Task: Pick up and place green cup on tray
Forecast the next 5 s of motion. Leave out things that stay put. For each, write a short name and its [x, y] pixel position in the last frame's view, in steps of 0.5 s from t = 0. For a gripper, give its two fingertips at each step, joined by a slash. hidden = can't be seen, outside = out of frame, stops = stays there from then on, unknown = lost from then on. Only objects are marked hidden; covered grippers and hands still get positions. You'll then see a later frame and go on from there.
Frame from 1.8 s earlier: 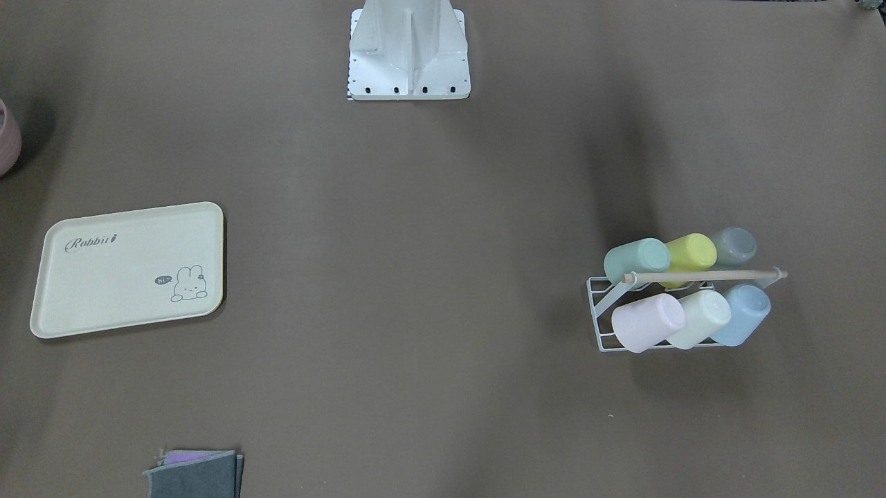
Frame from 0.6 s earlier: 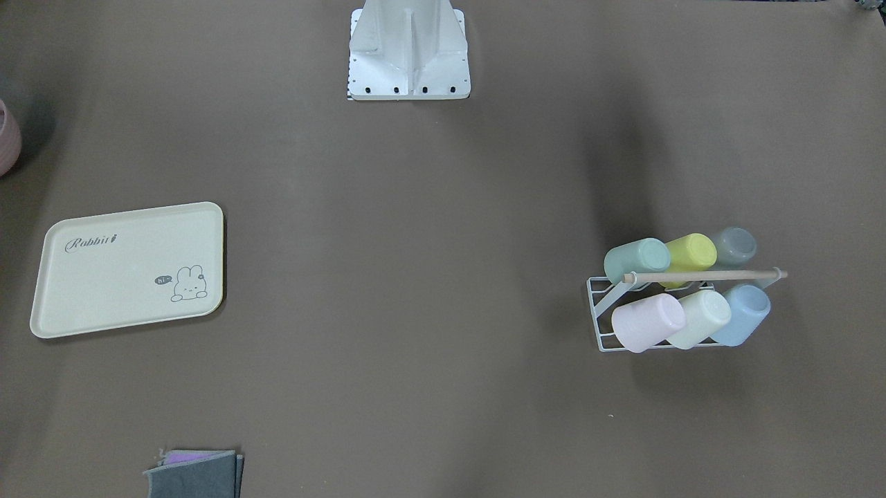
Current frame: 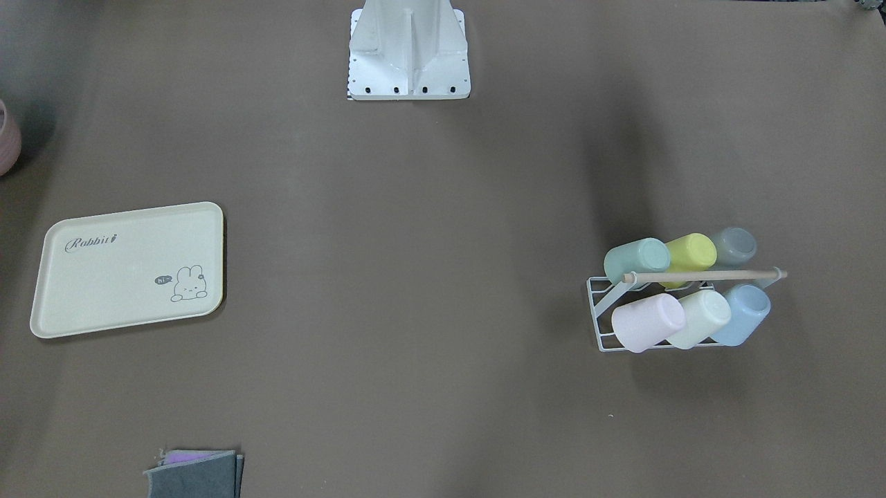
robot's left gripper: outside outside outside [882, 175]/[819, 164] [834, 165]/[771, 152] [772, 175]/[718, 155] [707, 180]/[668, 156] [672, 208]/[650, 177] [666, 238]/[660, 201] [643, 245]/[648, 208] [622, 254]/[638, 217]
robot's right gripper: outside outside outside outside outside [18, 261]/outside [43, 266]/outside [52, 266]/[1, 281] [59, 270]/[13, 284] [59, 276]/[29, 284] [52, 282]/[45, 284]

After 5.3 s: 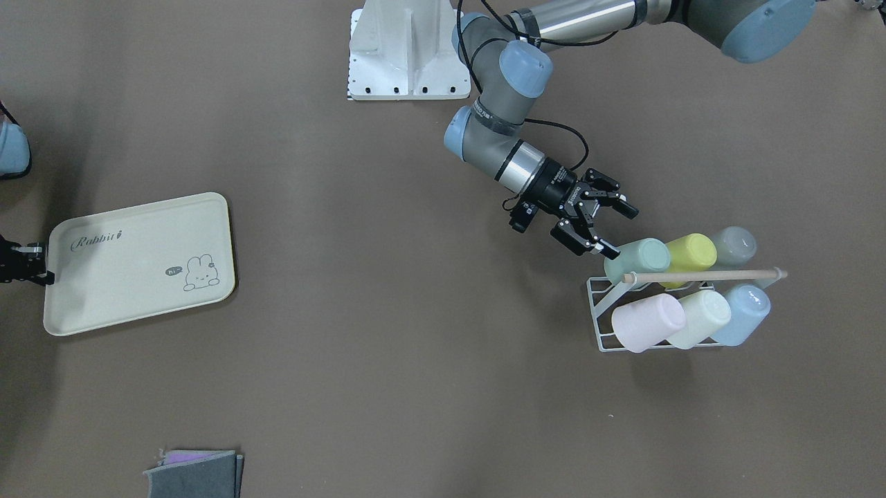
cream rabbit tray: [140, 264] [117, 271] [129, 283] [212, 306] [289, 308] [347, 300] [368, 293] [389, 292] [406, 290] [413, 275] [412, 273]
green cup: [637, 261] [637, 261] [637, 261] [637, 261] [637, 261] [637, 261] [637, 261] [637, 261] [639, 262] [642, 263] [647, 246]
robot's left gripper: [615, 257]/[635, 219] [617, 263]/[639, 226] [618, 269]/[642, 235] [624, 273]/[648, 240] [631, 270]/[656, 237] [630, 271]/[656, 237] [630, 272]/[657, 237] [631, 274]/[658, 240] [634, 275]/[658, 246] [639, 274]/[660, 248] [650, 257]/[672, 229]
robot's right gripper: [48, 281]/[46, 281] [5, 279]/[3, 279] [2, 297]/[0, 298] [107, 316]/[105, 316] [184, 323]/[182, 324] [255, 303]/[253, 304] [279, 295]/[277, 295] [297, 301]/[295, 301] [317, 297]/[315, 297] [329, 285]/[327, 286] [326, 284]/[318, 286]

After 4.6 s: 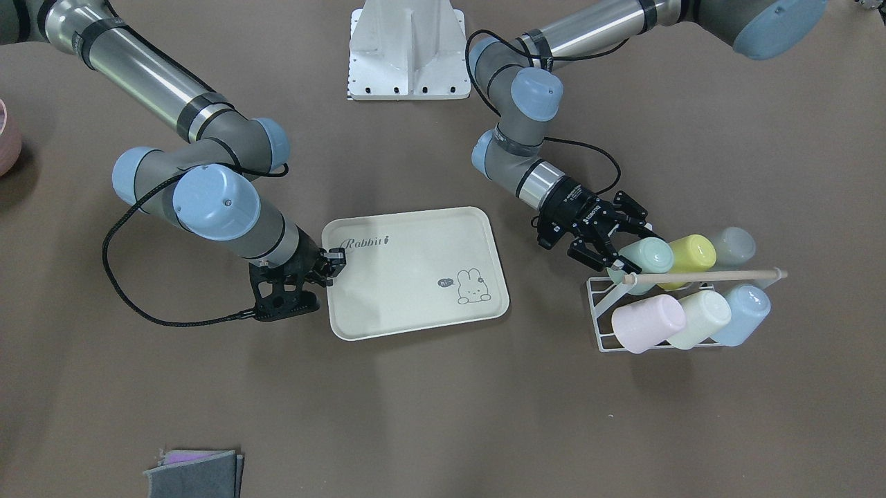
green cup: [642, 263] [648, 244] [633, 231] [578, 230] [524, 229] [456, 244] [395, 267] [403, 272] [411, 278] [415, 277] [413, 269]
robot's left gripper: [641, 273]/[662, 247] [652, 253]/[673, 226] [652, 221]/[668, 194] [634, 193]/[621, 184] [548, 214]/[520, 213] [464, 239]/[431, 234] [416, 273]/[381, 263] [433, 291]/[397, 286] [436, 290]/[401, 288] [434, 282]/[399, 281] [432, 275]/[398, 275]
robot's right gripper: [329, 285]/[327, 285] [327, 284]/[315, 287] [276, 305]/[223, 315] [51, 295]/outside outside outside outside stops

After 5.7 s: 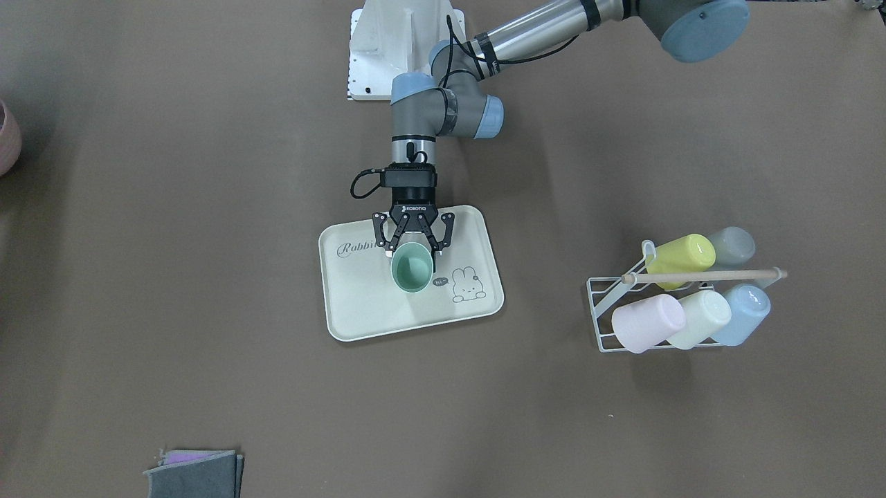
robot's left gripper: [429, 271]/[395, 271] [428, 268]/[393, 267] [434, 260]/[386, 258] [433, 247]/[385, 243] [433, 233]/[383, 225] [456, 248]/[402, 230] [548, 304]/[487, 281] [737, 337]/[664, 310] outside/[842, 267] outside outside

